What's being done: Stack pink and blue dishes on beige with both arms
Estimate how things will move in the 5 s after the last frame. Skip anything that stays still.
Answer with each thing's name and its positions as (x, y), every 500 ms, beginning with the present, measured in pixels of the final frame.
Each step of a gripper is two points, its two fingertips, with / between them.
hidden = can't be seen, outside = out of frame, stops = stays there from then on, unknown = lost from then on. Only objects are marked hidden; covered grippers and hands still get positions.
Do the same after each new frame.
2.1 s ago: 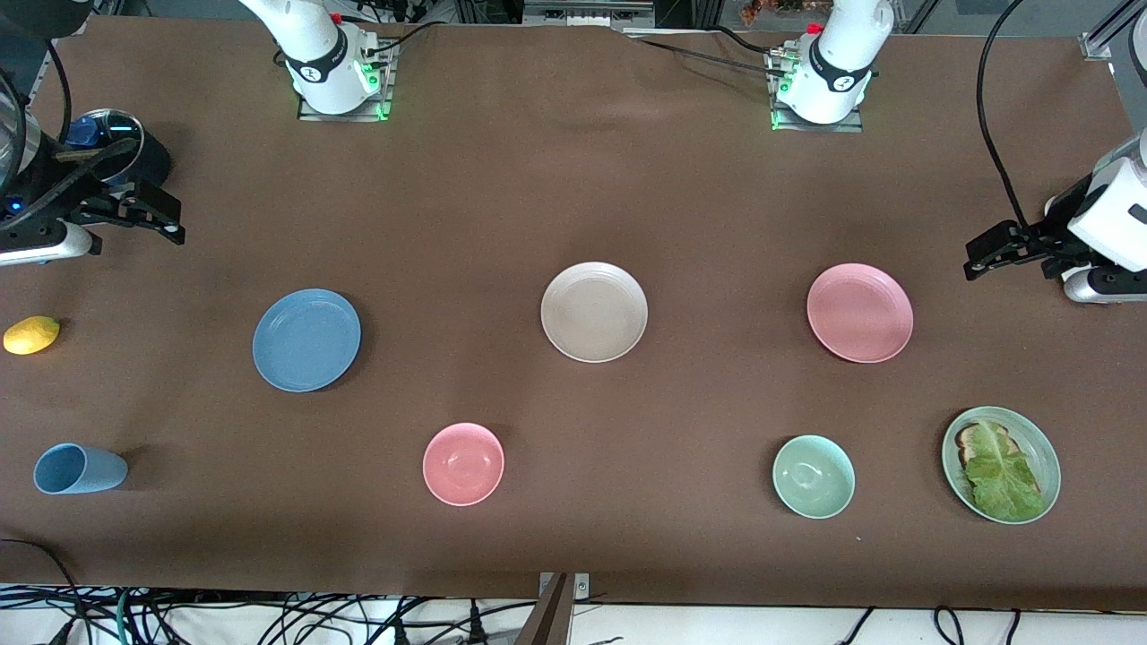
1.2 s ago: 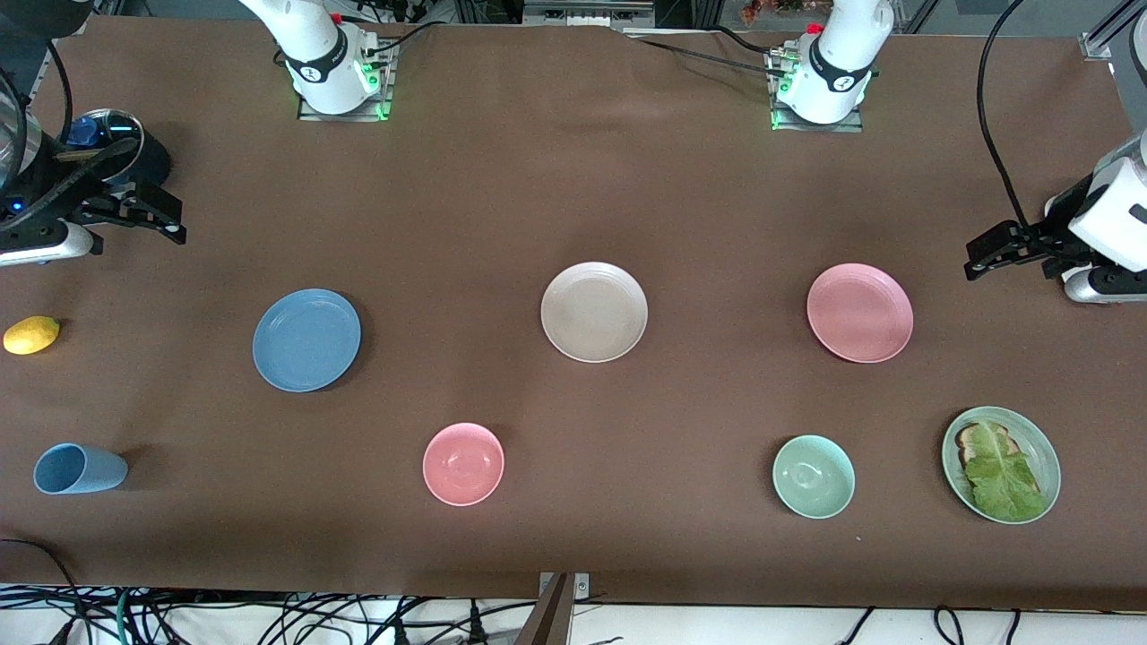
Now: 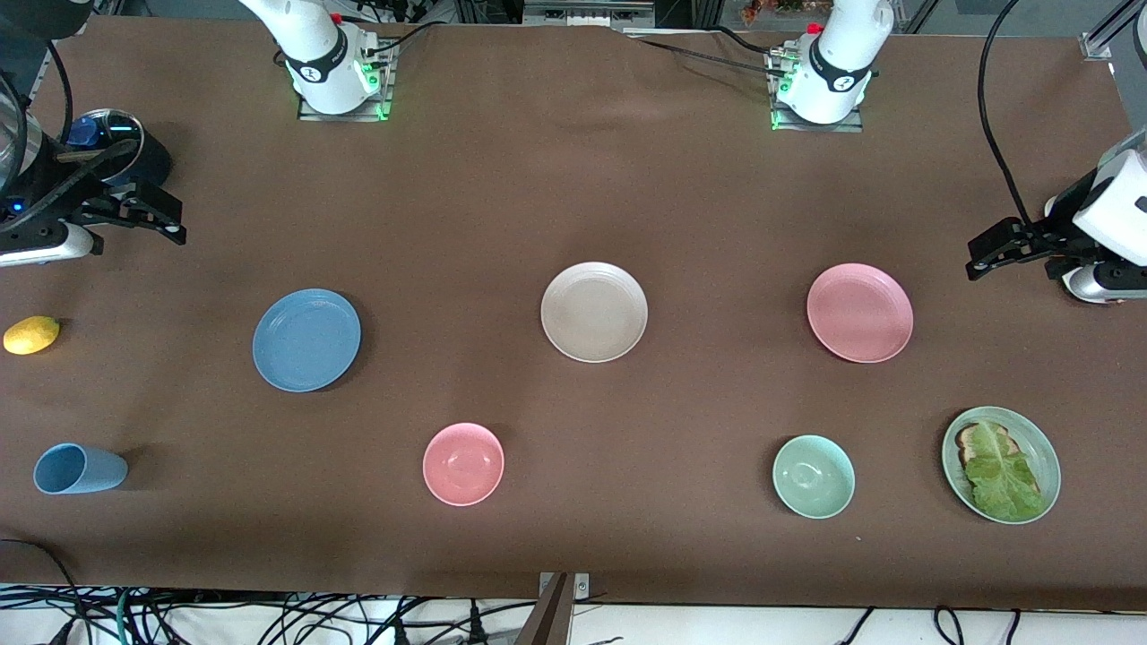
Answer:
robot's left gripper: (972, 272)/(1045, 271) (972, 272)/(1045, 271) (972, 272)/(1045, 271) (972, 272)/(1045, 271) (972, 272)/(1045, 271) (971, 272)/(1044, 271) (966, 278)/(1037, 277) (960, 299)/(1025, 295) (932, 327)/(985, 322) (908, 307)/(954, 307) (882, 297)/(923, 300)

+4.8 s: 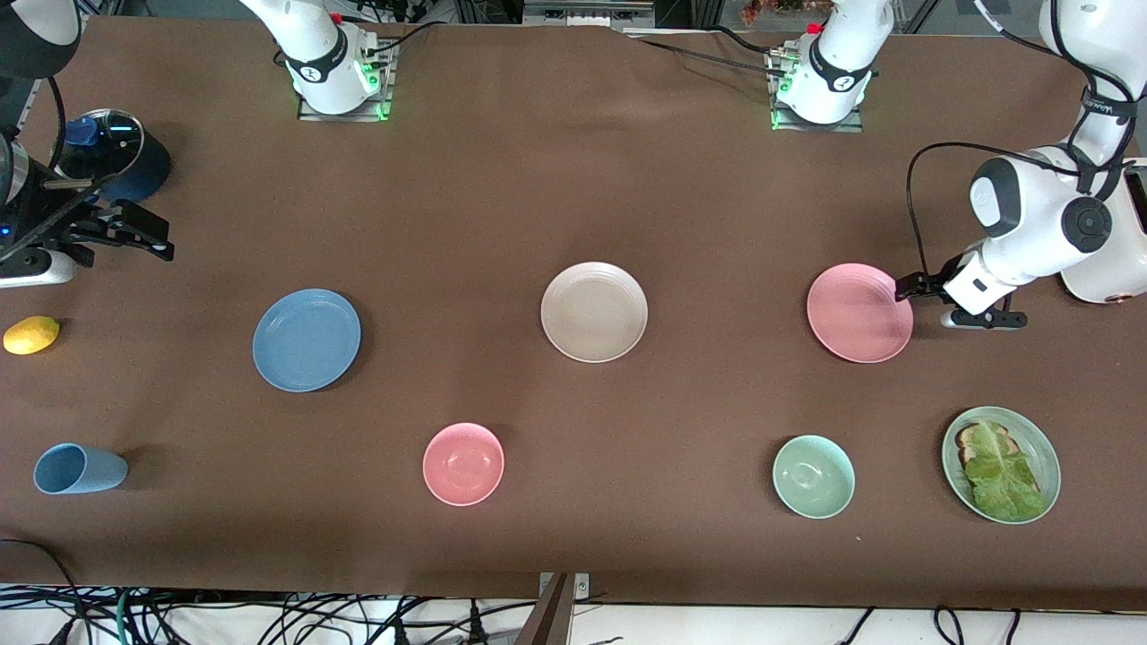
pink plate: (860, 312) (860, 312) (852, 313) (790, 325) (689, 308) (610, 289) (603, 298) (599, 303) stops
robot's left gripper: (899, 297)/(943, 299) (883, 303)/(909, 305) (899, 314)/(903, 315) (843, 321)/(845, 321) (740, 299)/(743, 298) (650, 274)/(652, 273) (650, 285)/(664, 284) (676, 310)/(721, 301) (778, 340)/(825, 332) (864, 339)/(910, 334) (940, 319)/(998, 314)
robot's right gripper: (95, 261)/(169, 255) (102, 267)/(174, 261) (106, 269)/(177, 263) (139, 291)/(205, 285) (172, 313)/(231, 306) (187, 333)/(241, 324) (210, 343)/(257, 336) (230, 341)/(271, 335) (243, 339)/(268, 335) (251, 337)/(264, 335) (257, 336)/(259, 336)

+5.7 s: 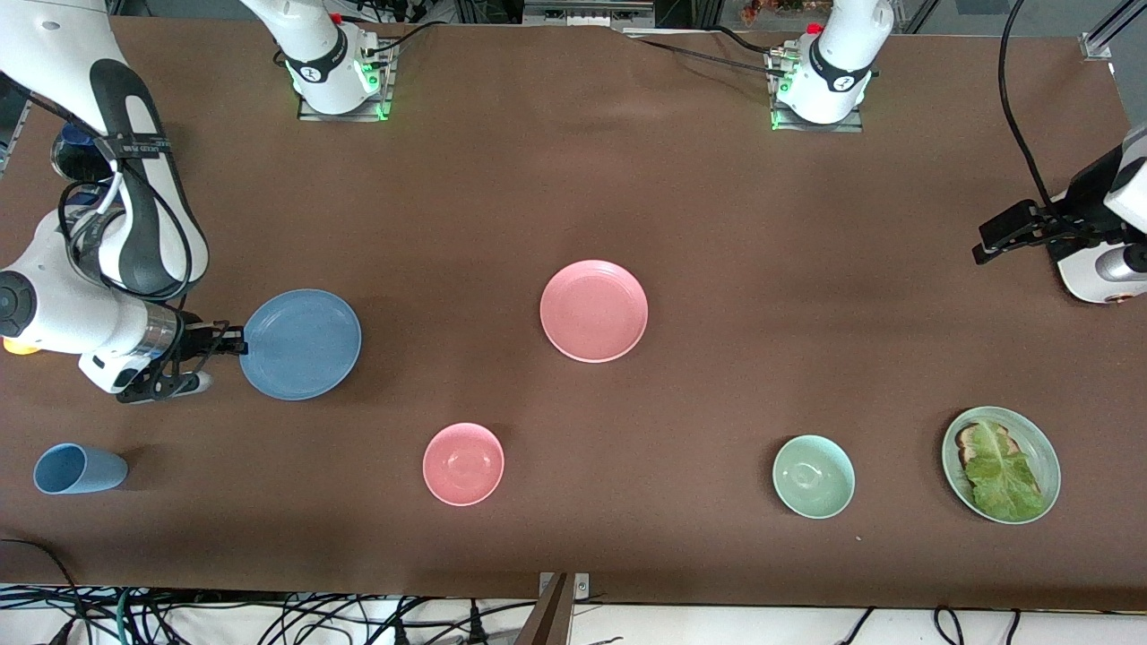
blue plate: (299, 344) (357, 336) (418, 326) (505, 294) (566, 282) (588, 284) (595, 289) (595, 295) (597, 304) (595, 309) (593, 314)
robot's right gripper: (241, 350)/(243, 350) (280, 353)/(282, 352) (353, 340)/(355, 339) (450, 299)/(452, 299) (513, 281)/(515, 281) (541, 278)/(543, 278) (540, 288)/(542, 288) (541, 294)/(543, 294) (542, 302)/(544, 302) (536, 311)/(538, 310) (537, 313)/(539, 313)

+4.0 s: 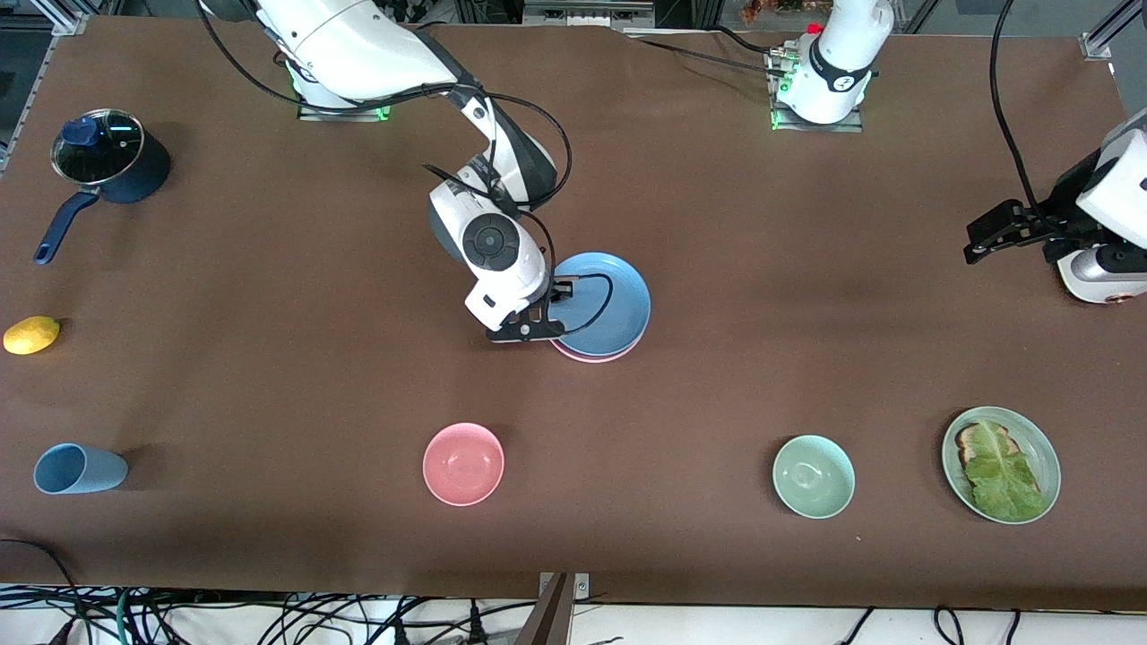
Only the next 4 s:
robot's right gripper: (542, 303)/(544, 303) (536, 311)/(538, 310) (537, 313)/(539, 313) (535, 317)/(546, 316) (504, 327)/(551, 325) (436, 324)/(491, 320) (311, 285)/(372, 277) (210, 260)/(275, 251) (194, 259)/(261, 249)

